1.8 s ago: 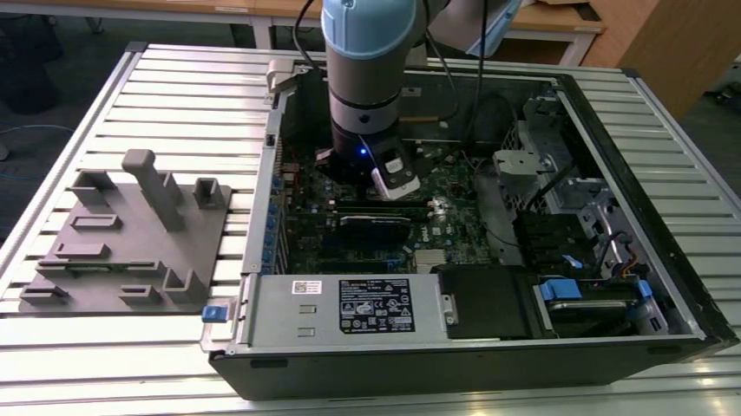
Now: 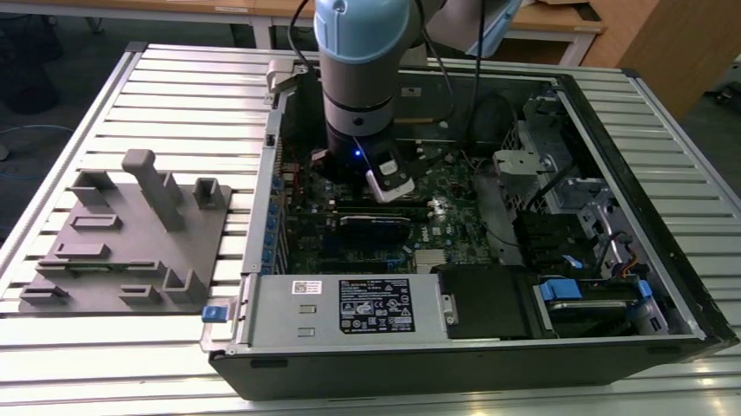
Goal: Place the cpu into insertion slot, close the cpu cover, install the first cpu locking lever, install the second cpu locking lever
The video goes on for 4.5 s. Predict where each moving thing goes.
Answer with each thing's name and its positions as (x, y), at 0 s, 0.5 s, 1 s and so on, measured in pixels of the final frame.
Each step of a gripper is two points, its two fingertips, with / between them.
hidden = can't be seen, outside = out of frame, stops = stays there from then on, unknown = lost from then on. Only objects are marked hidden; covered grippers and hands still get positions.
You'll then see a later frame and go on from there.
gripper: (359, 201)/(359, 201) (359, 196)/(359, 196) (360, 192)/(359, 192) (360, 188)/(360, 188) (360, 190)/(360, 190) (360, 190)/(360, 190) (369, 190)/(368, 190) (375, 191)/(375, 191) (376, 188)/(375, 188) (375, 183)/(375, 183)

